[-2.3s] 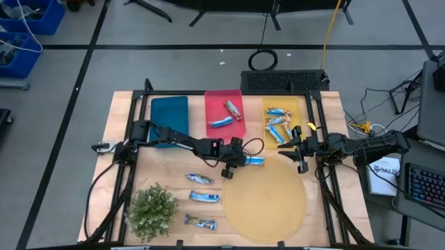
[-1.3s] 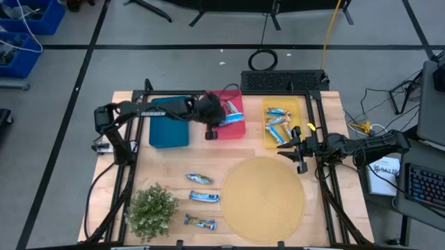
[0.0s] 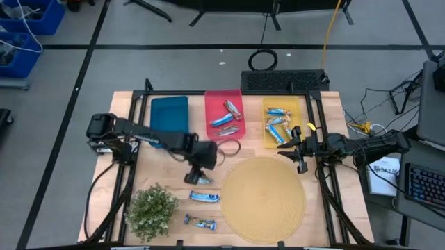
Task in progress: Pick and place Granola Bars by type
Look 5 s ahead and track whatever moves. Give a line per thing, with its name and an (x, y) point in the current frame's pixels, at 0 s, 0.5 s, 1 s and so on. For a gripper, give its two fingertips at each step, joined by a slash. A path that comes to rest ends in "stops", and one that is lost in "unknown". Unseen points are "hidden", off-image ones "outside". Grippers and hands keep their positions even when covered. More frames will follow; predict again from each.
blue patterned granola bar: (199, 178) hidden hidden hidden hidden (165, 119) hidden hidden (175, 123) stops
robot's left gripper: (208, 167)/(204, 175) (208, 174)/(205, 182) (207, 176)/(205, 182) (206, 157)/(206, 158) (183, 115)/(183, 116) (171, 114)/(171, 115) (174, 115)/(176, 119) (201, 153)/(199, 158) (209, 177)/(207, 184) (208, 187)/(205, 197) (202, 194)/(200, 203)

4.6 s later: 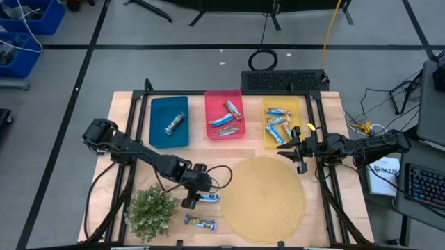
blue and white granola bar: (204, 197) (204, 198) (207, 194) (213, 184) (200, 148) (181, 123) (168, 115) (164, 121) stops
robot's left gripper: (207, 188)/(204, 198) (202, 195)/(199, 204) (205, 195)/(203, 201) (209, 189)/(209, 190) (203, 150)/(203, 150) (167, 116)/(167, 116) (166, 116)/(166, 116) (173, 124)/(175, 126) (195, 162)/(194, 166) (202, 191)/(199, 196) (201, 207)/(198, 211)

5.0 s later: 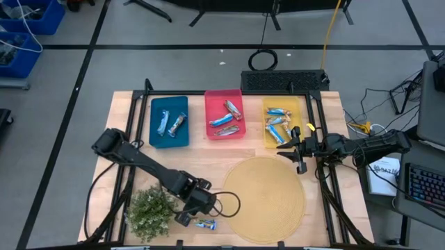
blue and green granola bar: (200, 222) (200, 222) (200, 222) (199, 223) (198, 224) (198, 224) (198, 224) (198, 224) (199, 222) (207, 206) (197, 179)
robot's left gripper: (201, 207)/(198, 211) (201, 219)/(199, 222) (207, 214)/(205, 218) (205, 216)/(204, 220) (213, 218)/(211, 222) (207, 215)/(203, 225) (204, 213)/(200, 224) (203, 214)/(199, 225) (203, 218)/(203, 219) (214, 208)/(214, 208) (194, 141)/(194, 141)

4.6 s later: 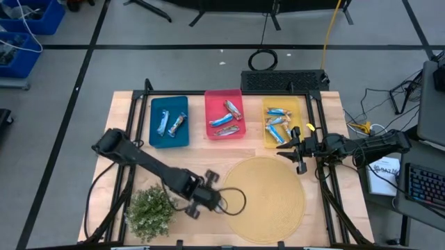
blue and green granola bar: (209, 202) (193, 174) (177, 145) (173, 137) stops
robot's left gripper: (213, 198)/(213, 198) (187, 131)/(187, 131) (173, 127)/(173, 127) (171, 131)/(172, 133) (188, 126)/(188, 128) (186, 127)/(186, 130) (183, 133)/(183, 133) (177, 128)/(177, 129) (178, 134)/(178, 134) (178, 144)/(178, 144) (178, 148)/(178, 149)

